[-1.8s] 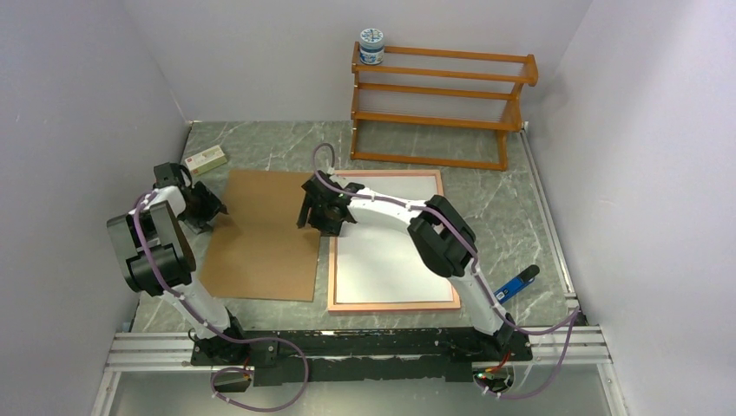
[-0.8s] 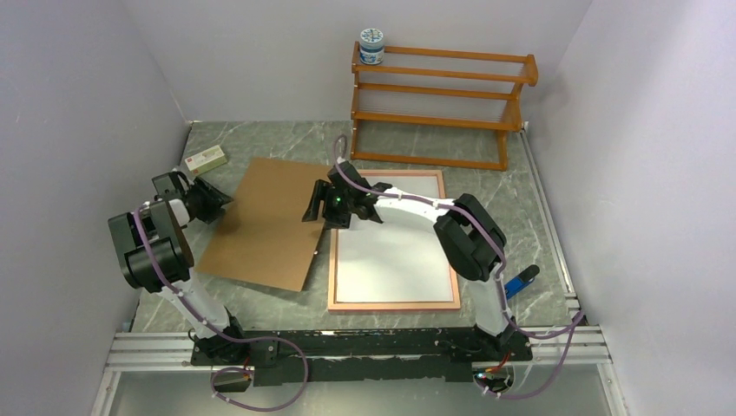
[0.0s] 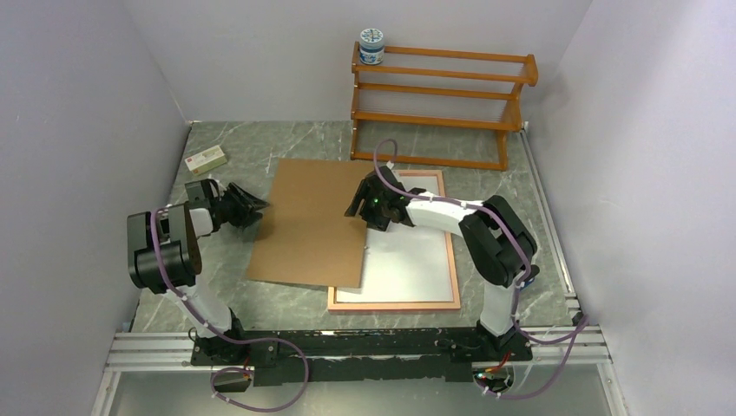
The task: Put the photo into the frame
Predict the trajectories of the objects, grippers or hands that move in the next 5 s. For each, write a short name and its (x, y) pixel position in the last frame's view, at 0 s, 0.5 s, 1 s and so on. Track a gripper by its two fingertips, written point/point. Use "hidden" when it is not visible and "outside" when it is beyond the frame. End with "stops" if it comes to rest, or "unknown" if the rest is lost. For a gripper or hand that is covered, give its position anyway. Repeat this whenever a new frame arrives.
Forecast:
brown backing board: (314, 223) (314, 219) (313, 217) (314, 217) (328, 208) (348, 197) (354, 183) (350, 185) (344, 197) (308, 179) (256, 190)
robot's left gripper: (262, 216)/(268, 205) (264, 217)/(271, 206) (265, 218)/(272, 207) (262, 223)/(272, 208) (269, 186)/(293, 178) (271, 191)/(300, 184) (278, 181)/(303, 172) (283, 152)/(292, 143) (276, 137)/(276, 136) (259, 125)/(259, 124) (209, 136)/(209, 136)
robot's right gripper: (346, 214)/(365, 224) (350, 214)/(365, 223) (336, 202)/(342, 207) (340, 208)/(340, 208) (356, 202)/(357, 202) (375, 198)/(375, 198) (393, 182)/(394, 182) (395, 186)/(395, 186) (391, 193)/(391, 193) (388, 178)/(402, 185) (387, 174)/(409, 181)

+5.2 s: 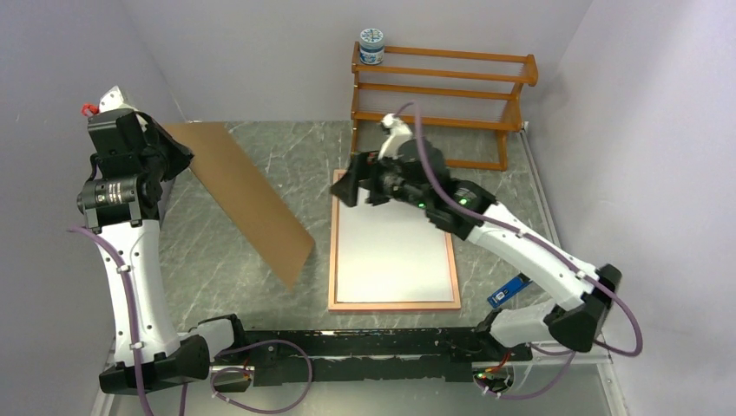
brown backing board: (241, 199) (239, 200) (237, 202) (236, 203) (236, 204) (267, 170) (311, 146) (338, 147) (371, 165) (392, 176) (422, 188)
robot's left gripper: (188, 149)/(188, 149) (182, 153)/(182, 153) (182, 154)/(182, 154) (180, 155)/(183, 153) (154, 159)/(185, 131) (126, 158)/(162, 128) (179, 165)/(208, 141) (213, 150)/(235, 128) (250, 194)/(266, 174) (311, 220)/(327, 210) (335, 230)/(340, 228)
robot's right gripper: (332, 189)/(360, 183) (233, 239)/(265, 210) (233, 227)/(254, 206) (248, 218)/(248, 218) (249, 218)/(250, 218) (279, 187)/(280, 187) (359, 158)/(359, 158) (376, 165)/(376, 165) (406, 175)/(406, 175) (439, 183)/(439, 183) (455, 201)/(455, 201)

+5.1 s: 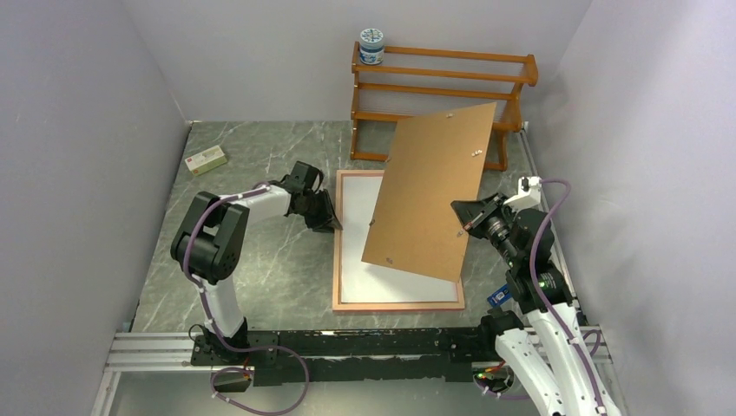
brown backing board: (430, 192) (405, 195) (386, 186) (375, 186) (370, 207) (368, 225) (366, 230) (363, 230) stops
wooden picture frame with white sheet: (396, 239) (369, 238) (359, 239) stops
robot's left gripper: (334, 230)/(339, 227) (301, 232)/(308, 229) (270, 228)/(293, 217) (260, 217)/(283, 202) (273, 226)/(292, 212) (278, 229)/(294, 216) (286, 238)/(296, 228) (293, 238)/(299, 231) stops
robot's right gripper: (455, 202)/(455, 202) (438, 201)/(438, 201) (422, 198)/(422, 199) (422, 193)/(422, 193) (411, 209)/(411, 209) (405, 224)/(405, 224) (401, 225)/(401, 225) (395, 226)/(395, 226) stops

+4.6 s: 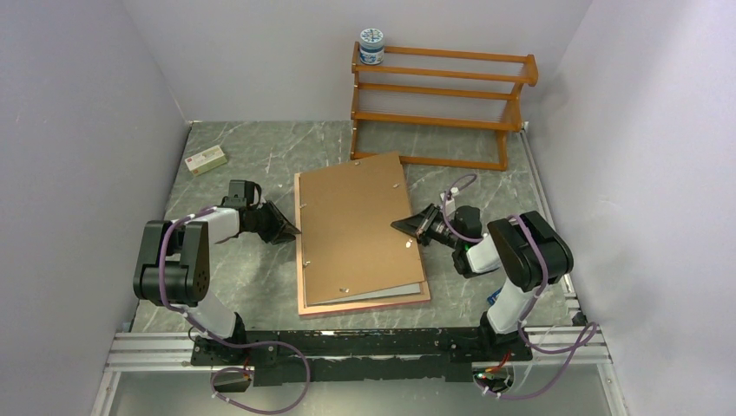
robot's right gripper: (391, 224)/(391, 224) (392, 227)/(392, 227) (394, 228)/(394, 228) (389, 229)/(394, 237) (389, 223)/(403, 234) (381, 232)/(398, 241) (378, 235)/(404, 241) (386, 238)/(416, 242) (394, 235)/(423, 238) (398, 242)/(426, 241) (370, 243)/(383, 243)

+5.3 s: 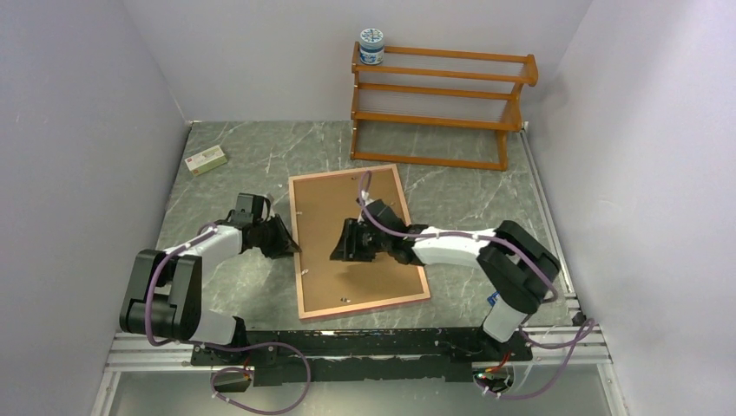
robot's right gripper: (331, 257)/(341, 258) (305, 278)/(313, 278) (298, 273)/(306, 272) (296, 272)/(305, 271) (300, 271)/(313, 268) (313, 230)/(326, 231) (346, 211)/(366, 213) (384, 205)/(415, 205) (388, 206)/(417, 205) (395, 203)/(416, 203) (402, 204)/(414, 204)

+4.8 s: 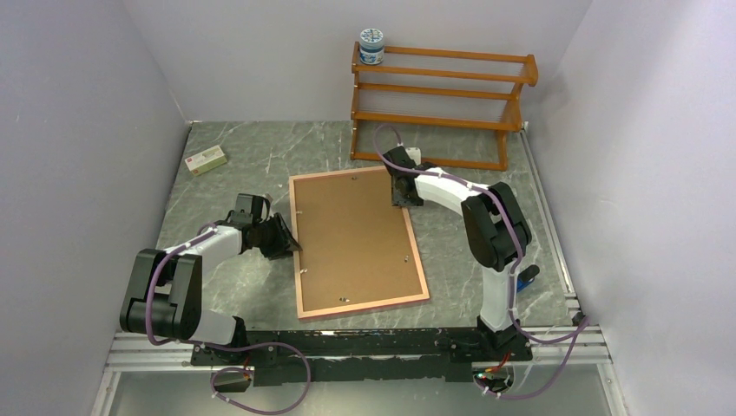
robot's left gripper: (292, 253)/(300, 248) (289, 253)/(303, 244) (282, 256)/(300, 244) (282, 262)/(300, 249) (281, 262)/(299, 249) (279, 263)/(298, 250) (278, 265)/(296, 252) (290, 264)/(298, 258) stops
robot's right gripper: (402, 204)/(414, 204) (402, 207)/(428, 208) (405, 247)/(434, 248) (406, 255)/(432, 255) (412, 256)/(427, 256) (414, 256)/(430, 255) (391, 256)/(412, 256) (355, 289)/(365, 285) (342, 298)/(351, 293) (335, 302)/(344, 297) (334, 306)/(342, 302)

